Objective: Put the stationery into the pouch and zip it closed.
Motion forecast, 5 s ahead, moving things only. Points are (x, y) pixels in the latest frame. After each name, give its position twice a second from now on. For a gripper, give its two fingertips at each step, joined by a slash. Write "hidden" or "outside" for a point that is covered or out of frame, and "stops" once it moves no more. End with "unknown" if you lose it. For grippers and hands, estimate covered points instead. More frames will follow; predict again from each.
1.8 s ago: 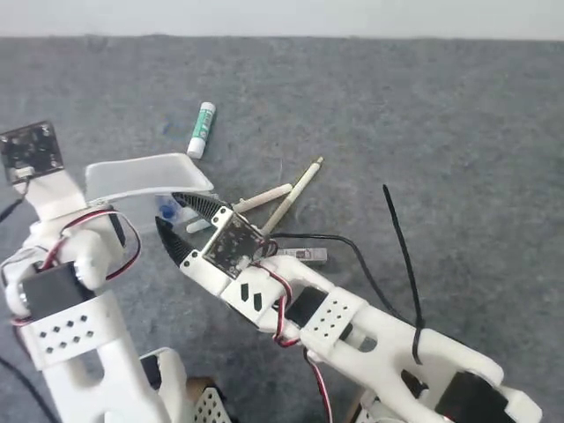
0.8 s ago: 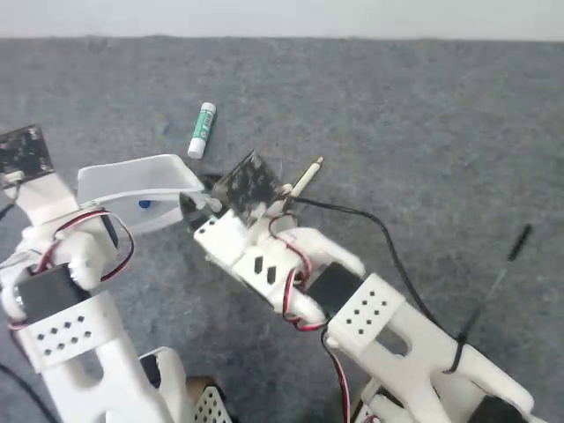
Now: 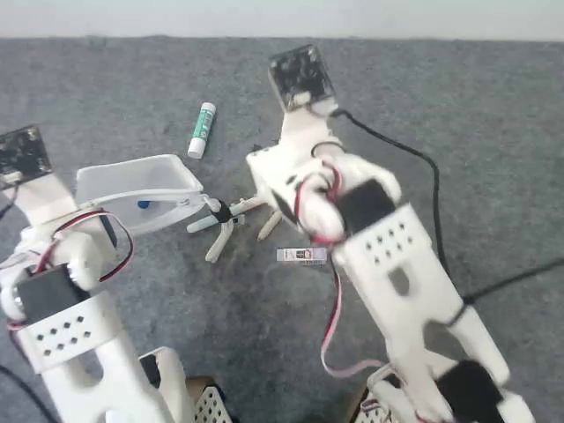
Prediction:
beige pen: (290, 199) (290, 199) (292, 199) (293, 199) (295, 198) (300, 200) (292, 212) (286, 218) (282, 221) (282, 229) (275, 244)
right gripper: (255, 153)/(281, 146) (294, 160)/(323, 159) (296, 165)/(322, 163) (297, 169)/(322, 168) (299, 173)/(322, 173) (302, 172)/(316, 174) (293, 178)/(306, 179) (284, 181)/(297, 181) (279, 181)/(292, 181) (275, 187)/(289, 186) (266, 205)/(280, 202)

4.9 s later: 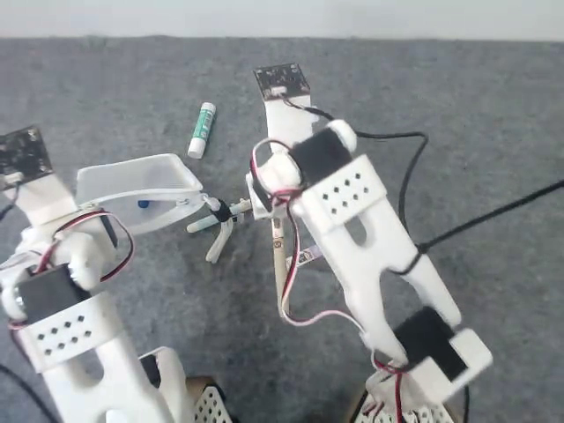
beige pen: (279, 245) (263, 240) (240, 238) (200, 241) (184, 224) (168, 206) (159, 203) (152, 203) (145, 203) (136, 205) (137, 204)
right gripper: (269, 205)/(283, 203) (252, 203)/(267, 198) (227, 202)/(243, 195) (190, 211)/(207, 201) (181, 204)/(203, 189) (169, 192)/(195, 177) (159, 193)/(181, 179) (150, 198)/(166, 185) (141, 208)/(155, 191) (134, 226)/(149, 200) (149, 223)/(165, 197)

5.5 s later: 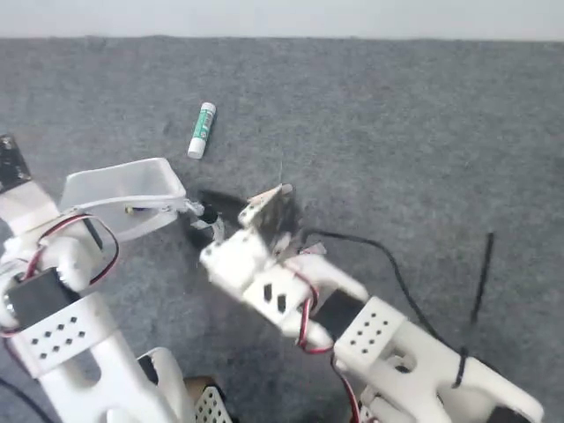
purple eraser: (302, 259) hidden hidden (302, 259) (302, 260) (302, 262) (302, 264) (306, 266) (308, 271) (307, 261) (285, 261)
right gripper: (180, 215)/(199, 192) (230, 237)/(253, 220) (271, 251)/(296, 241) (288, 253)/(315, 247) (292, 252)/(318, 249) (296, 253)/(321, 249) (300, 254)/(323, 250) (303, 259)/(322, 256) (302, 265)/(320, 263) (298, 256)/(317, 256) (276, 252)/(298, 254)

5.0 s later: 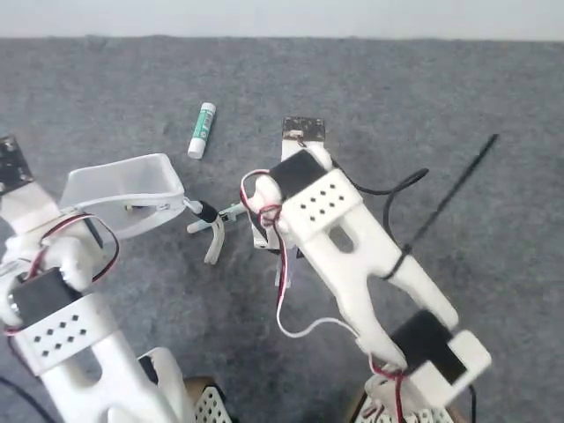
translucent zipper pouch: (122, 197) (130, 197) (138, 197) (144, 199) (154, 189) (154, 189) (154, 186) (154, 187) (145, 190) (109, 199) (79, 204)
beige pen: (124, 204) (130, 201) (136, 197) (141, 196) (154, 196) (154, 196) hidden hidden hidden hidden hidden
purple eraser: (285, 261) (262, 245) (238, 230) (221, 213) (203, 174) (181, 153) (170, 157) hidden hidden hidden hidden
blue-capped pen: (137, 206) (147, 205) (156, 203) (167, 201) hidden hidden hidden hidden hidden hidden hidden
left gripper: (74, 226)/(81, 224) (81, 221)/(88, 219) (89, 216)/(96, 214) (93, 211)/(100, 209) (102, 186)/(109, 185) (102, 186)/(109, 185) (102, 186)/(109, 185) (101, 186)/(108, 185) (91, 189)/(98, 187) (52, 203)/(58, 199) (29, 216)/(34, 211)
right gripper: (276, 252)/(298, 254) (249, 232)/(274, 230) (222, 212)/(250, 207) (204, 194)/(235, 186) (182, 165)/(214, 155) (156, 145)/(188, 132) (148, 152)/(177, 139) (148, 165)/(174, 146) (152, 176)/(174, 154) (162, 178)/(185, 159) (175, 161)/(201, 152)

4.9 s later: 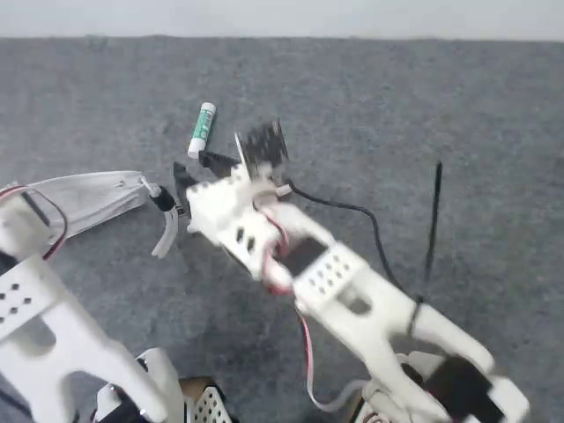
green and white glue stick: (202, 130) (202, 130) (202, 130) (202, 130) (199, 131) (205, 137) (218, 151) hidden hidden hidden hidden
right gripper: (175, 162)/(200, 152) (178, 157)/(205, 148) (182, 151)/(209, 144) (186, 145)/(214, 139) (190, 146)/(210, 143) (198, 151)/(215, 147) (211, 162)/(228, 158) (224, 171)/(242, 165) (230, 166)/(248, 159) (233, 163)/(250, 156) (251, 187)/(269, 180)

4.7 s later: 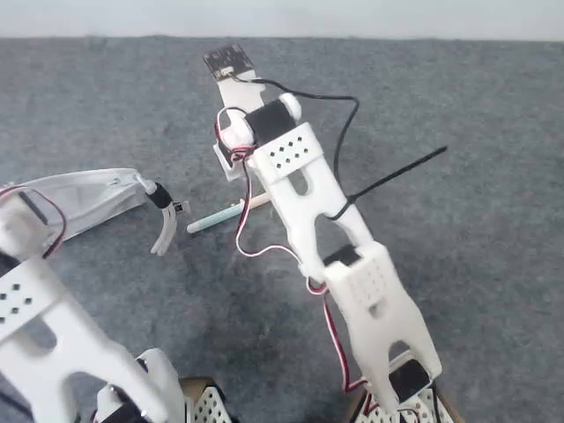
translucent zipper pouch: (78, 204) (78, 204) (78, 204) (78, 204) (78, 203) (77, 203) (77, 203) (120, 197) (141, 196) stops
beige pen: hidden hidden hidden hidden hidden hidden hidden (115, 205) (139, 202) stops
green and white glue stick: hidden hidden (303, 258) (306, 281) (307, 292) (305, 293) (288, 263) (241, 209) (234, 182) (190, 161) (172, 177)
left gripper: (28, 216)/(34, 211) (28, 216)/(34, 211) (28, 216)/(34, 211) (28, 216)/(34, 211) (28, 216)/(34, 211) (28, 216)/(34, 211) (28, 216)/(34, 211) (69, 205)/(75, 202) (89, 202)/(96, 199) stops
right gripper: (234, 162)/(251, 155) (263, 204)/(281, 197) (295, 271)/(315, 263) (296, 274)/(315, 267) (294, 278)/(313, 271) (291, 282)/(309, 276) (277, 249)/(297, 244) (224, 190)/(251, 181) (219, 160)/(252, 150) (179, 149)/(211, 137) (160, 170)/(194, 153)

